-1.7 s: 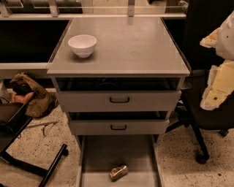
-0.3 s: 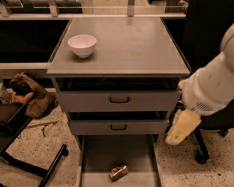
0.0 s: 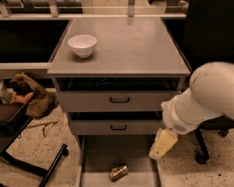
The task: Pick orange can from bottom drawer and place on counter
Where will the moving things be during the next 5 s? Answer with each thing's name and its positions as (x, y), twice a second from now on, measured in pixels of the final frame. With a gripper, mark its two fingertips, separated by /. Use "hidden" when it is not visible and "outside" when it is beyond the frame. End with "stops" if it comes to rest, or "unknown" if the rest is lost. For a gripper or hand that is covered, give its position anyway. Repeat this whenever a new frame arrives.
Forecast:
robot gripper with yellow fingers: (153, 157)/(162, 105) (152, 155)/(162, 104) (143, 160)/(155, 112) (131, 167)/(144, 125) (126, 169)/(140, 129) (125, 172)/(138, 132) (123, 181)/(131, 148) (121, 186)/(127, 162) (120, 186)/(126, 166) (118, 186)/(124, 165) (115, 186)/(119, 160)

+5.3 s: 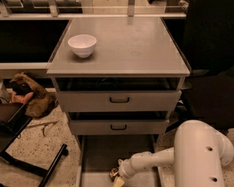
orange can: (119, 172) (119, 172) (119, 172) (119, 172) (119, 172) (119, 172) (119, 172) (117, 174) (114, 175) (113, 174) (109, 170)
robot gripper with yellow fingers: (114, 186)/(119, 160) (111, 186)/(116, 160) (110, 186)/(116, 159) (110, 185)/(116, 157) (113, 184)/(118, 156) (115, 185)/(120, 157) (115, 186)/(121, 159) (115, 183)/(118, 164) (114, 180)/(116, 169) (113, 178)/(114, 168) (109, 175)/(111, 164)

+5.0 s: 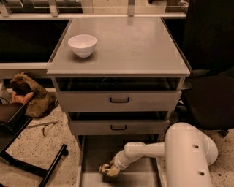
orange can: (109, 170) (104, 163) (103, 160) (102, 153) (101, 144) (101, 134) (101, 133) (107, 114) (113, 90) (112, 88) (111, 81)
robot gripper with yellow fingers: (109, 175)/(111, 164) (105, 168)/(107, 157) (104, 164)/(105, 153) (103, 158)/(104, 146) (101, 148)/(103, 136) (102, 139)/(104, 126) (102, 138)/(104, 124) (108, 119)/(110, 105) (113, 96)/(115, 81) (112, 94)/(115, 78) (112, 89)/(114, 72)

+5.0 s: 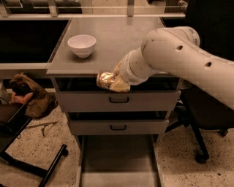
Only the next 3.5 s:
orange can: (111, 81) (112, 59) (117, 52) (122, 52) (122, 53) (123, 53) (123, 53) (122, 56)
robot gripper with yellow fingers: (112, 89)/(114, 72) (113, 67)/(116, 49) (118, 60)/(121, 43) (122, 59)/(125, 43) (122, 60)/(125, 45) (123, 59)/(126, 44) (122, 60)/(127, 45) (122, 65)/(126, 45)

